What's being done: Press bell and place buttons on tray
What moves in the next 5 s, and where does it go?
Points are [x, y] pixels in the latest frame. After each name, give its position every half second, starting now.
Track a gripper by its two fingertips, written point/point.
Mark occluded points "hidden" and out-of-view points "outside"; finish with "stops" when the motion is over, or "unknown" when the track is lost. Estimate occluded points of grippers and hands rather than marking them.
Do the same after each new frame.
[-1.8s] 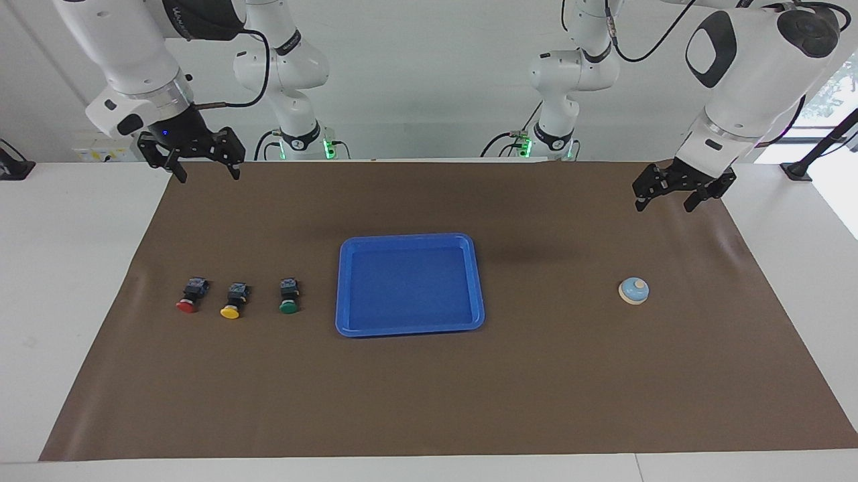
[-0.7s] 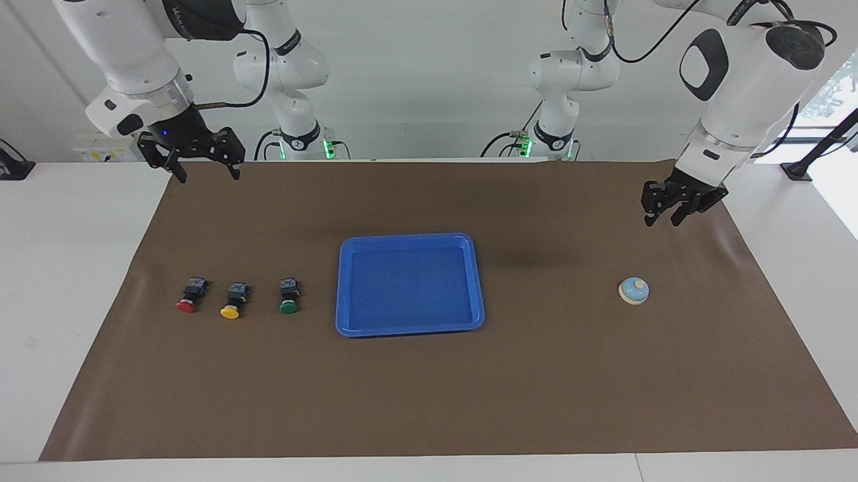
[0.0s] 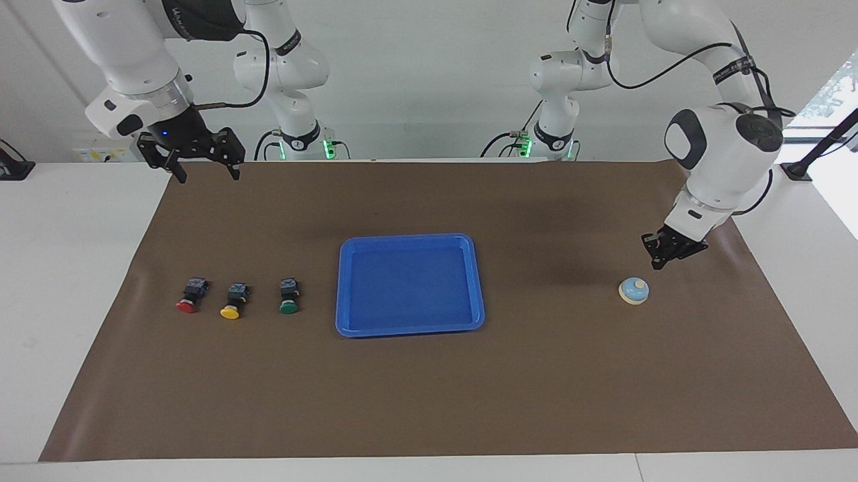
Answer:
red push button: [192, 295] [192, 295] [192, 295] [192, 295] [192, 295] [192, 295] [192, 295] [190, 295] [190, 298] [253, 294] [336, 282]
robot's left gripper: [659, 266]/[659, 266] [655, 288]/[656, 288] [650, 289]/[650, 289] [662, 271]/[682, 271] [665, 216]/[708, 216] [662, 183]/[707, 184] [661, 183]/[704, 182] [651, 184]/[694, 182] stops
robot's right gripper: [185, 178]/[234, 176] [185, 178]/[234, 176] [185, 178]/[234, 176] [163, 178]/[212, 177] [137, 221]/[183, 221] [150, 272]/[191, 272] [165, 278]/[204, 279] [173, 285]/[207, 286] [182, 288]/[198, 288] [246, 291]/[264, 290] [335, 272]/[352, 272]

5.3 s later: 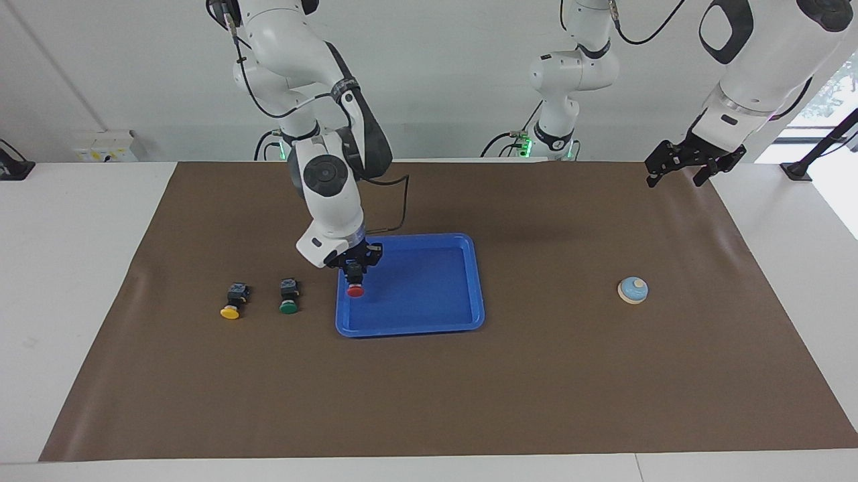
yellow push button: [235, 300] [235, 300] [235, 300] [235, 300] [235, 300] [235, 300] [233, 302] [300, 289] [391, 276] [407, 283] [409, 287]
robot's right gripper: [347, 271]/[363, 271] [357, 277]/[373, 277] [322, 273]/[360, 273] [224, 283]/[265, 282] [217, 286]/[255, 286] [212, 291]/[248, 292] [227, 295]/[243, 295] [306, 278]/[323, 279] [389, 270]/[405, 270] [395, 276]/[419, 277] [326, 279]/[366, 279]

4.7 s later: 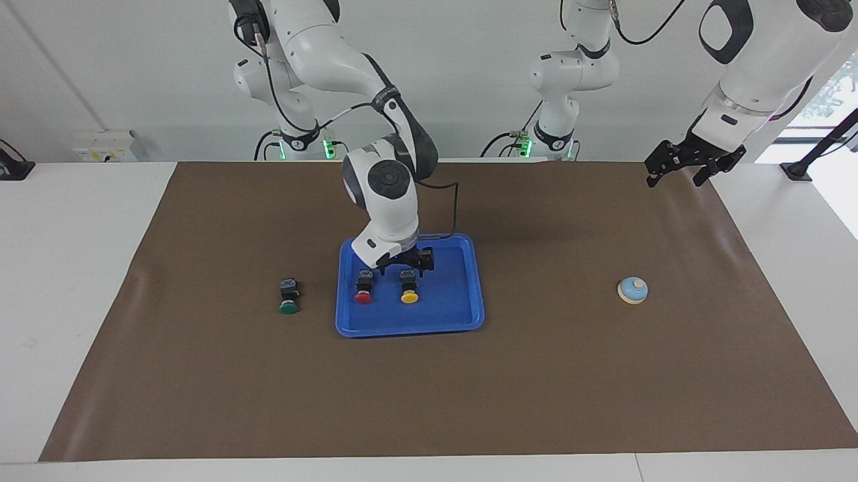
green push button: [288, 296] [288, 296] [288, 296] [288, 296] [287, 297] [301, 294] [359, 280] [429, 272] [436, 280] stops
robot's right gripper: [385, 273]/[418, 275] [278, 284]/[319, 284] [256, 293]/[294, 290] [261, 293]/[300, 288] [266, 294]/[303, 289] [280, 295]/[296, 293] [354, 273]/[371, 272] [425, 271]/[441, 270] [429, 277]/[445, 277] [420, 274]/[449, 274] [358, 270]/[399, 271]

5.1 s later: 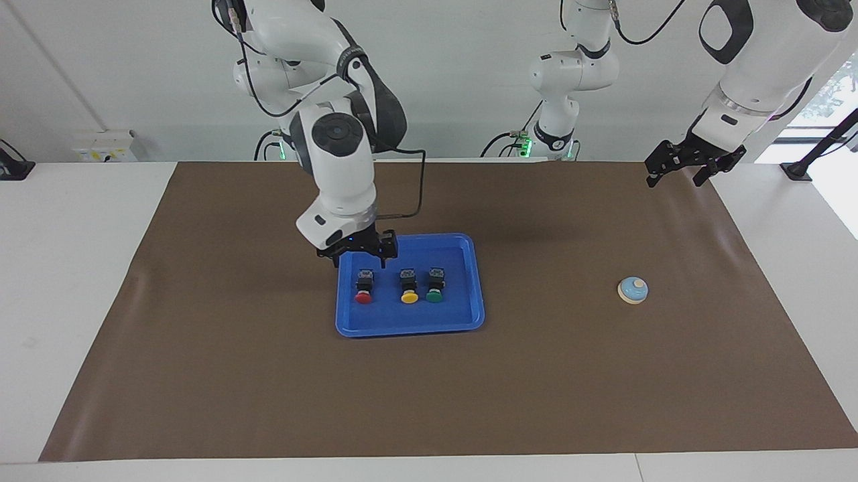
robot's left gripper: [653, 183]/[697, 181] [653, 183]/[697, 181] [653, 183]/[697, 181] [653, 183]/[697, 181] [653, 183]/[697, 181] [653, 183]/[697, 181] [653, 183]/[697, 181] [653, 183]/[697, 181] [653, 183]/[697, 181] [653, 183]/[696, 181] [616, 184]/[662, 187]
robot's right gripper: [337, 264]/[380, 265] [232, 223]/[279, 218] [191, 203]/[239, 200] [183, 203]/[230, 201] [179, 201]/[227, 199] [179, 201]/[227, 199] stops

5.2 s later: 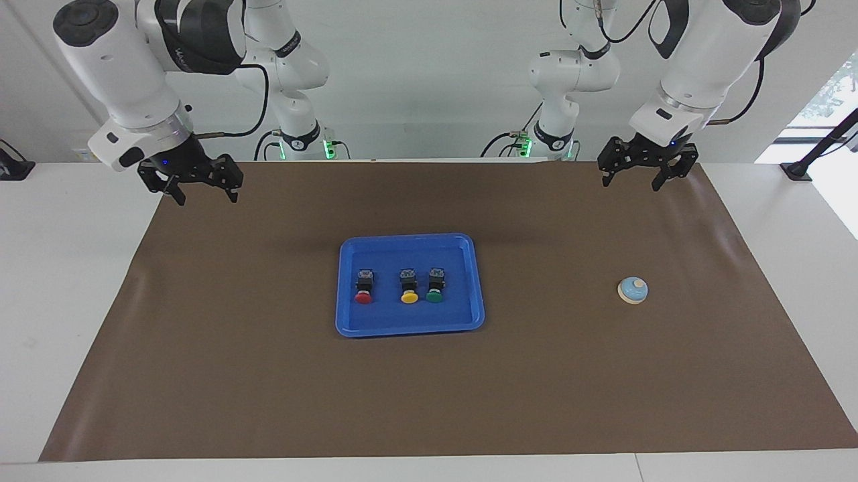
robot's left gripper: [609, 184]/[655, 187] [623, 200]/[668, 201] [637, 256]/[679, 255] [656, 288]/[670, 288] [653, 284]/[654, 284] [650, 279]/[651, 279] [647, 277]/[648, 277] [646, 280]/[646, 280] [643, 283]/[643, 283] [648, 277]/[648, 277] [662, 231]/[662, 231]

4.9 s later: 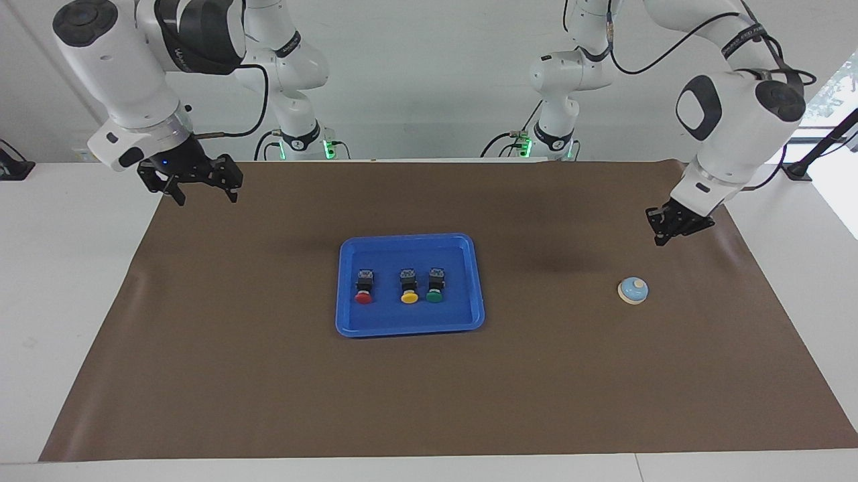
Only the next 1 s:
robot's left gripper: [661, 242]/[662, 242] [657, 182]/[675, 184] [648, 165]/[694, 167]

